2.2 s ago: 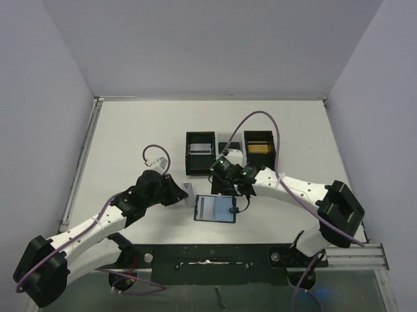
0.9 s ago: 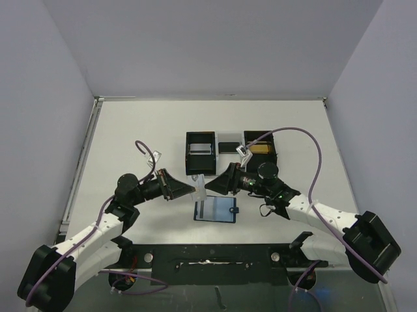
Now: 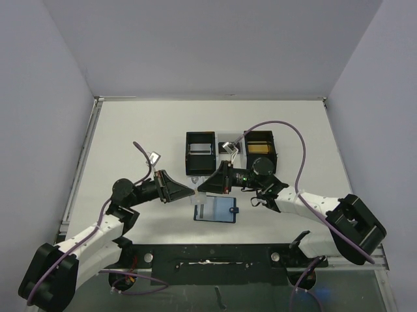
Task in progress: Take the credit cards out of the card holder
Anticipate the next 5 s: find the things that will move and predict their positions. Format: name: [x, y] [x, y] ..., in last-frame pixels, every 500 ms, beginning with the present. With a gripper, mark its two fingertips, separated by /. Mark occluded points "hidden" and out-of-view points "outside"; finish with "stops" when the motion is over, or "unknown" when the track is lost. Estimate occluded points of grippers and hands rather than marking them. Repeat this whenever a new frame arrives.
silver credit card: [198, 190] [200, 188] [204, 184] [206, 180] [205, 179] hidden hidden hidden hidden hidden hidden
left gripper: [195, 193]/[194, 191] [192, 188]/[191, 186] [187, 180]/[186, 177] [171, 174]/[172, 168] [154, 174]/[156, 164] [148, 175]/[150, 165] [147, 175]/[148, 164] [145, 175]/[147, 164] [144, 175]/[146, 164] [144, 175]/[145, 164] [147, 175]/[149, 164]
right gripper: [197, 189]/[199, 191] [199, 186]/[201, 189] [203, 183]/[205, 185] [206, 181]/[207, 183] [202, 178]/[204, 180] [199, 171]/[201, 174] [199, 165]/[202, 167] [200, 158]/[202, 160] [199, 156]/[203, 158] [198, 157]/[203, 158] [210, 152]/[215, 157]

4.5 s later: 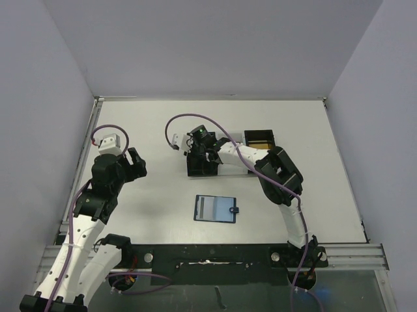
left gripper: [144, 175]/[145, 164] [147, 175]/[149, 164] [150, 175]/[152, 165] [153, 176]/[156, 166] [156, 177]/[160, 168] [171, 184]/[175, 178] [194, 196]/[197, 193] [199, 208]/[202, 205] [201, 209]/[203, 206] stops
right gripper: [198, 157]/[203, 158] [210, 152]/[215, 157] [222, 148]/[226, 155] [229, 153]/[234, 162] [211, 186]/[220, 193] [203, 198]/[212, 202] [204, 201]/[213, 206] [207, 202]/[215, 206] [210, 204]/[217, 207] [212, 206]/[218, 209] [214, 206]/[219, 210]

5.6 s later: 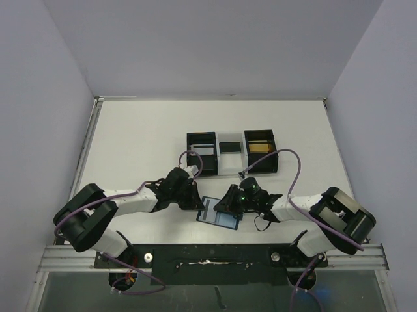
silver credit card with dark stripe: [210, 211] [209, 211] [208, 211] [209, 210] [215, 210] [220, 213] [219, 212] [217, 211] [219, 210] [224, 194] [213, 174]
left gripper: [202, 210]/[205, 207] [200, 210]/[203, 207] [199, 210]/[202, 207] [198, 211]/[201, 208] [197, 211]/[200, 207] [197, 210]/[200, 206] [207, 205]/[214, 202] [208, 211]/[212, 209] [208, 212]/[212, 211] [202, 208]/[205, 206] [181, 194]/[184, 189]
right gripper: [214, 208]/[218, 211] [213, 209]/[218, 212] [212, 209]/[217, 212] [213, 208]/[216, 212] [219, 208]/[222, 211] [225, 212]/[227, 214] [223, 210]/[226, 213] [216, 210]/[219, 213] [217, 208]/[220, 211] [222, 194]/[224, 196] [211, 173]/[213, 175]

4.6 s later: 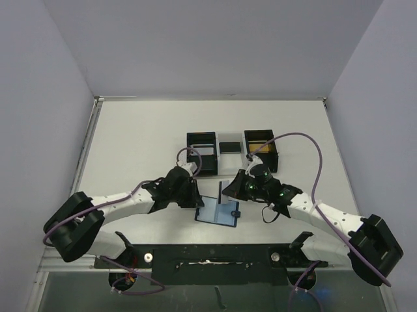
silver credit card with dark stripe: [225, 192] [212, 172] [198, 151] hidden hidden [203, 150] stops
left gripper: [201, 207]/[204, 205] [178, 192]/[181, 186] [156, 177]/[159, 168] [154, 176]/[157, 167] [153, 176]/[156, 166] [155, 176]/[159, 167] [162, 180]/[169, 172] [185, 192]/[191, 188] [199, 204]/[203, 202] [201, 211]/[205, 209] [200, 212]/[205, 211]
right gripper: [222, 192]/[224, 194] [210, 170]/[212, 173] [197, 149]/[199, 151] [198, 152]/[201, 155] [200, 156]/[203, 158] [196, 150]/[202, 155] [220, 165]/[226, 174] [223, 193]/[231, 201] [222, 210]/[230, 215] [222, 214]/[229, 217] [220, 213]/[227, 217]

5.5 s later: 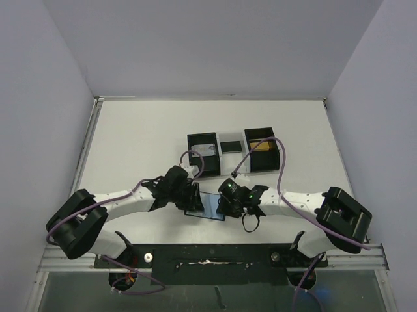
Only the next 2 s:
left gripper: [200, 211]/[205, 210] [195, 205]/[201, 202] [193, 207]/[197, 204] [192, 207]/[197, 204] [177, 183]/[184, 175]
right gripper: [217, 211]/[224, 215] [217, 209]/[224, 213] [216, 208]/[222, 211] [212, 201]/[222, 206] [231, 171]/[235, 179]

